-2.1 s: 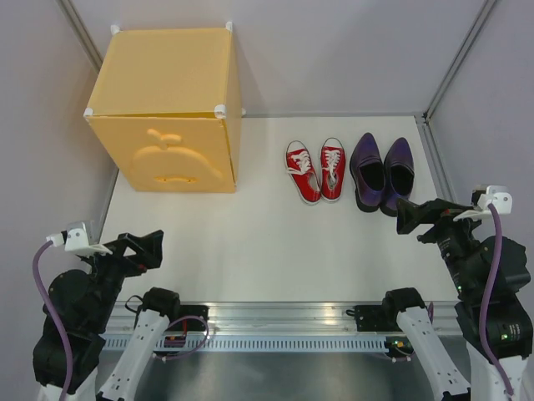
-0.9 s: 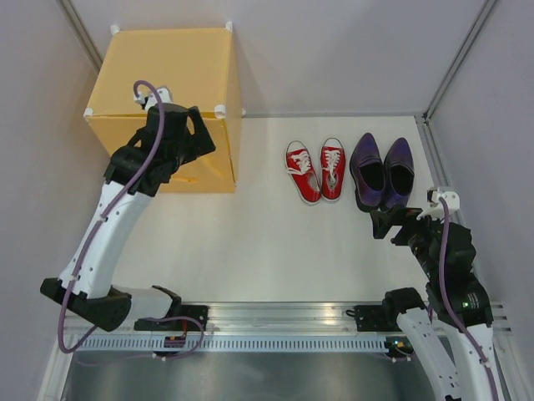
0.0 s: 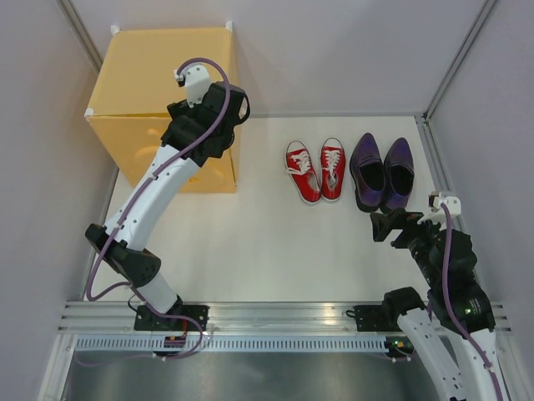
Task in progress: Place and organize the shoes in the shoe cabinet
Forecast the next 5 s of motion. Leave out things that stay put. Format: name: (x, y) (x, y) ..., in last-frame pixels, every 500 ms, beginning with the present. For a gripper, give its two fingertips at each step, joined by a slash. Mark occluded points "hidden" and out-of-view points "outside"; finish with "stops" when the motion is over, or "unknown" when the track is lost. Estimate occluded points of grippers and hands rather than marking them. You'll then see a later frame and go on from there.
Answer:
yellow cabinet door: (170, 155) (169, 161) (154, 185) (137, 200) (130, 204) (118, 208) (102, 209) (88, 209) (87, 209) (92, 210) (100, 210)
robot's left gripper: (189, 126)/(220, 112) (185, 143)/(214, 132) (146, 166)/(176, 151) (115, 188)/(149, 173) (143, 182)/(179, 170) (122, 207)/(156, 192) (85, 211)/(115, 188) (92, 202)/(123, 179) (120, 195)/(149, 176) (118, 196)/(148, 179) (117, 203)/(146, 185)
robot's right gripper: (373, 213)/(402, 213) (373, 212)/(403, 213) (373, 212)/(403, 213) (373, 212)/(403, 213) (372, 212)/(401, 213) (371, 212)/(401, 213) (371, 212)/(400, 213) (368, 212)/(397, 213) (355, 212)/(383, 212) (344, 196)/(371, 199) (341, 180)/(364, 185)

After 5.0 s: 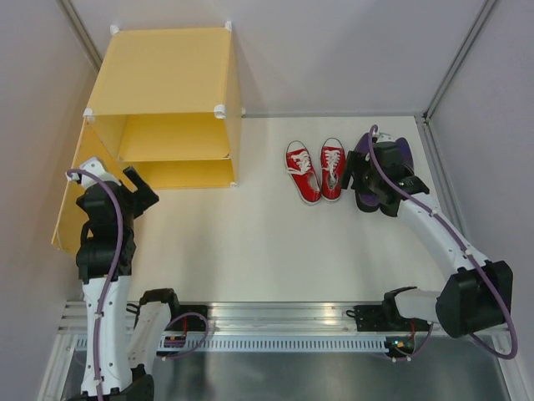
yellow cabinet door: (99, 210) (108, 210) (100, 210) (96, 210) (99, 210) (105, 210) (107, 210) (106, 210) (94, 209) (78, 205) (68, 203)
red sneaker, left foot: (303, 172) (303, 172) (303, 172) (303, 172) (303, 172) (301, 175) (286, 197) (242, 237) (223, 233) (218, 232) (216, 231)
robot's left gripper: (117, 203)/(146, 185) (117, 211)/(146, 193) (98, 220)/(126, 197) (105, 217)/(133, 196) (106, 217)/(134, 196) (108, 217)/(136, 196) (108, 217)/(136, 196) (108, 219)/(136, 198) (98, 223)/(121, 198) (116, 217)/(140, 194) (176, 242)/(200, 228)
robot's right gripper: (341, 180)/(364, 185) (339, 181)/(357, 184) (324, 181)/(340, 183) (317, 182)/(333, 183) (314, 178)/(325, 179) (316, 184)/(317, 184) (300, 212)/(300, 212) (250, 248)/(250, 248) (229, 240)/(229, 240) (210, 234)/(229, 229) (234, 226)/(257, 219)

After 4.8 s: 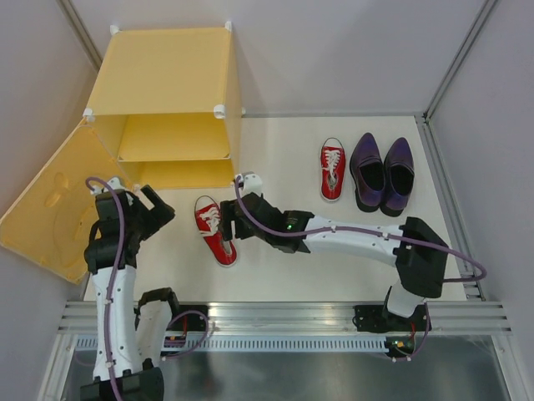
yellow cabinet door: (68, 203) (67, 202) (66, 202) (67, 203) (68, 203) (70, 204) (73, 205) (74, 206) (74, 210) stops
red sneaker, left foot: (215, 231) (216, 231) (216, 231) (209, 231) (186, 199) (160, 156) (155, 141) (156, 144) (157, 148) (162, 154) (162, 154)
robot's left gripper: (149, 228)/(173, 210) (192, 257)/(216, 244) (204, 263)/(223, 251) (208, 257)/(208, 257) (180, 225)/(180, 225) (149, 181)/(149, 181) (142, 158)/(142, 158) (138, 148)/(143, 147) (127, 155)/(155, 147) (130, 156)/(159, 148) (133, 156)/(162, 148)
robot's right gripper: (220, 226)/(242, 219) (256, 226)/(279, 220) (275, 227)/(298, 223) (283, 227)/(306, 224) (297, 222)/(319, 219) (304, 221)/(327, 218) stops

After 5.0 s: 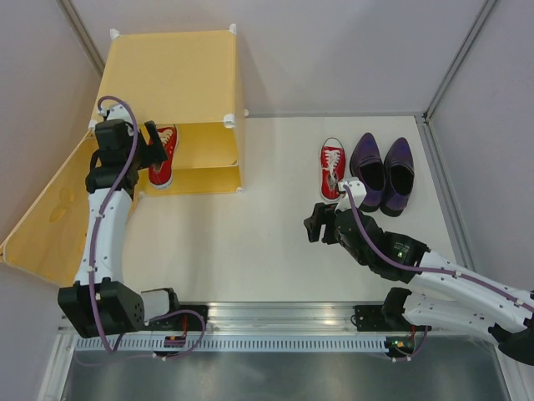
yellow cabinet door: (73, 214) (73, 214) (73, 214) (73, 214) (73, 214) (70, 204) (71, 202) (75, 203) (78, 205) (82, 206) (90, 208)
red sneaker, left foot: (162, 154) (162, 154) (162, 154) (162, 153) (163, 149) (166, 137) (168, 131) (170, 128) stops
robot's left gripper: (133, 157)/(162, 148) (137, 174)/(167, 166) (143, 180)/(171, 173) (150, 177)/(170, 172) (150, 170)/(169, 165) (151, 156)/(169, 152) (152, 147)/(170, 143) (154, 139)/(171, 135) (155, 136)/(172, 132) (152, 139)/(177, 133) (153, 169)/(180, 161)
robot's right gripper: (306, 221)/(329, 217) (308, 222)/(331, 218) (308, 226)/(330, 222) (306, 227)/(329, 223) (306, 227)/(329, 223) (308, 226)/(331, 221) stops

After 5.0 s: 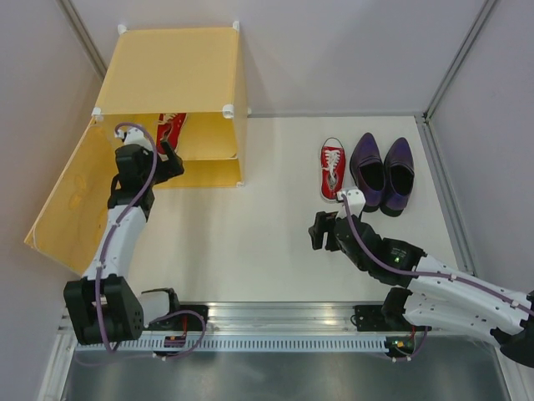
yellow cabinet door: (89, 208) (100, 209) (114, 209) (122, 207) (122, 207) (122, 207) (122, 207) (121, 207) (113, 208) (106, 209) (83, 205)
red sneaker, right foot: (332, 170) (332, 170) (332, 170) (332, 170) (331, 171) (319, 181) (267, 205) (231, 224) (227, 226) stops
robot's left gripper: (154, 168)/(180, 160) (139, 188)/(168, 178) (139, 204)/(168, 192) (138, 204)/(167, 192) (137, 204)/(166, 192) (136, 204)/(165, 192) (135, 204)/(165, 192) (136, 205)/(165, 193) (135, 205)/(164, 193) (123, 218)/(150, 200) (137, 217)/(160, 197)
robot's right gripper: (310, 229)/(334, 225) (324, 208)/(353, 209) (338, 189)/(358, 195) (332, 178)/(348, 184) (334, 184)/(342, 187) (330, 200)/(330, 200) (285, 233)/(285, 233) (247, 242)/(247, 242) (231, 240)/(243, 240) (229, 225)/(250, 224) (255, 230)/(280, 225)

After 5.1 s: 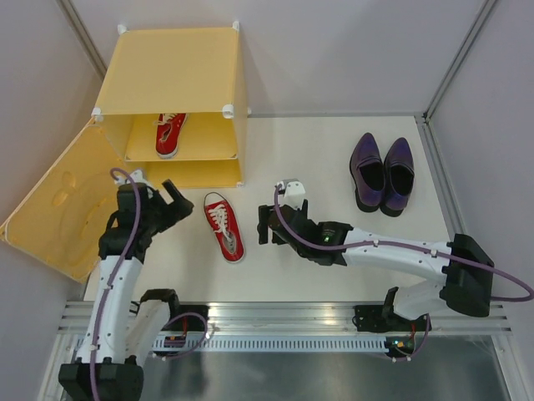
yellow cabinet door: (76, 204) (70, 201) (73, 203) (76, 204) (79, 205) (82, 206) (89, 208) (101, 209) (118, 208) (132, 204) (126, 206)
red sneaker, right foot: (224, 227) (224, 227) (224, 227) (208, 206) (192, 161) (199, 147) stops
robot's left gripper: (166, 219)/(190, 205) (205, 255)/(228, 245) (221, 249)/(222, 248) (207, 228)/(207, 228) (183, 181)/(183, 181) (185, 158)/(185, 158) (186, 147)/(187, 146) (176, 150)/(194, 146) (169, 158)/(197, 152) (177, 171)/(202, 167) (180, 163)/(204, 161)
robot's right gripper: (260, 226)/(286, 221) (269, 227)/(295, 223) (276, 229)/(302, 225) (285, 222)/(312, 220) (295, 220)/(322, 218) (300, 219)/(328, 218) (304, 221)/(331, 220) (304, 224)/(331, 222) (302, 227)/(329, 225) (302, 230)/(328, 229) (301, 232)/(327, 230)

